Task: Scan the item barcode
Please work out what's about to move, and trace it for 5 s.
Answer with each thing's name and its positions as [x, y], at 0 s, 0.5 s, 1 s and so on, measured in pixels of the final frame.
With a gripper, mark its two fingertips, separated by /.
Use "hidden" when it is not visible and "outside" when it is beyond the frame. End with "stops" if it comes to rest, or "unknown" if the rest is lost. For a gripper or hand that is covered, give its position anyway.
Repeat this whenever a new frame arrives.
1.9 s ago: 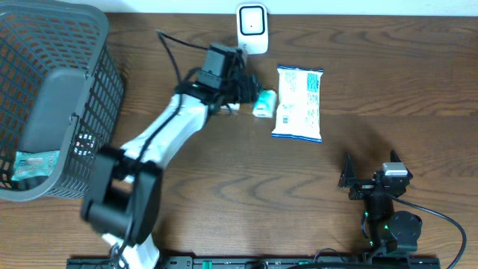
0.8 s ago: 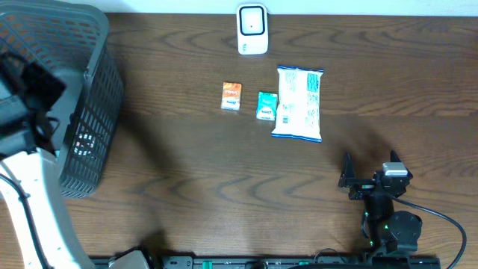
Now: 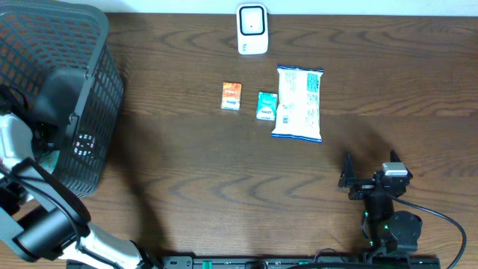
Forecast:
mint green wipes packet: [39, 164] [40, 163] [45, 155] [51, 144] [51, 144] [51, 144] [51, 144] [45, 131] [30, 94] [114, 55] [174, 83]
robot's left gripper: [32, 165]/[47, 140] [42, 170]/[53, 152] [34, 149]/[41, 135] outside [15, 138]/[26, 103] [45, 156]/[57, 123] [57, 158]/[65, 135] [47, 144]/[52, 130] [4, 103]/[8, 86] [116, 53]/[126, 44] [205, 72]/[219, 73]

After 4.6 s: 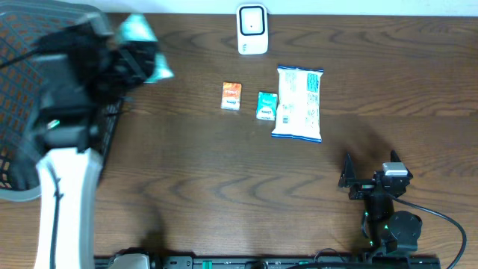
mint green wipes packet: [144, 49] [182, 92] [220, 135] stops
robot's left gripper: [149, 53]/[161, 47] [205, 79]/[219, 80] [204, 86]/[218, 87] [180, 54]/[199, 56] [32, 96]/[56, 61] [28, 127]/[38, 87] [62, 146]/[77, 113] [78, 154]/[94, 124] [82, 160]/[94, 131] [82, 152]/[90, 134] [32, 117]/[38, 92]

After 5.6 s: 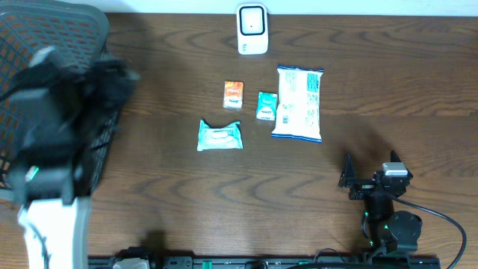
dark square box with white ring: hidden [184, 89] [191, 105] [196, 111] stops
robot's left gripper: [114, 83]/[132, 67] [169, 92]/[190, 89] [177, 100]/[207, 98] [168, 89]/[204, 85] [104, 115]/[148, 100] [53, 158]/[89, 122] [66, 134]/[101, 101] [123, 118]/[161, 107] [117, 122]/[156, 114] [131, 116]/[170, 113] [125, 114]/[164, 111]

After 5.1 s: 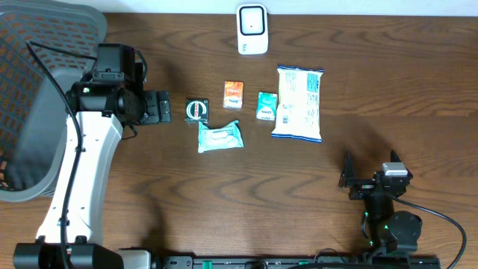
robot's right gripper: [347, 153]/[388, 152] [347, 153]/[388, 152] [347, 153]/[388, 152] [347, 153]/[388, 152] [347, 153]/[388, 152] [347, 153]/[388, 152] [347, 153]/[388, 152] [348, 152]/[389, 151] [351, 151]/[398, 140] [370, 143]/[422, 137] [365, 78]/[417, 65]

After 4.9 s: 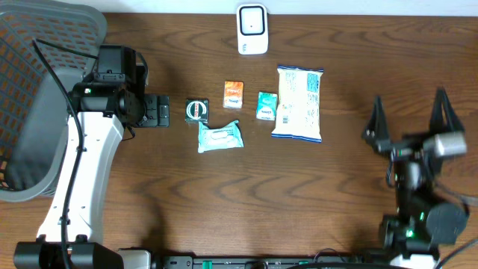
large white and yellow snack bag: [298, 103] [298, 103] [298, 103] [298, 103] [298, 103] [298, 103] [298, 103] [298, 103] [295, 104] [297, 100] [298, 83]
robot's right gripper: [375, 93]/[431, 83] [324, 58]/[359, 37] [297, 75]/[321, 51] [292, 59]/[330, 47] [301, 72]/[339, 66] [319, 72]/[353, 75] [308, 90]/[332, 93] [299, 102]/[319, 106] [298, 105]/[308, 107] [298, 103]/[298, 103] [308, 71]/[308, 71]

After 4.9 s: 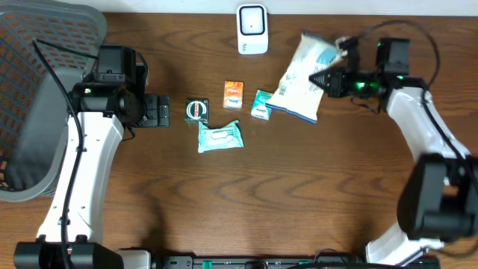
large white and yellow snack bag: [305, 78] [266, 106] [246, 135] [246, 135] [246, 135] [246, 133] [251, 123] [264, 93] [277, 63] [281, 59] [283, 58]
robot's right gripper: [310, 76]/[310, 76] [279, 65]/[279, 65] [282, 77]/[288, 74] [239, 124]/[266, 99] [225, 156]/[246, 127] [237, 159]/[253, 132] [261, 137]/[267, 130] [262, 124]/[262, 124] [272, 79]/[272, 79] stops

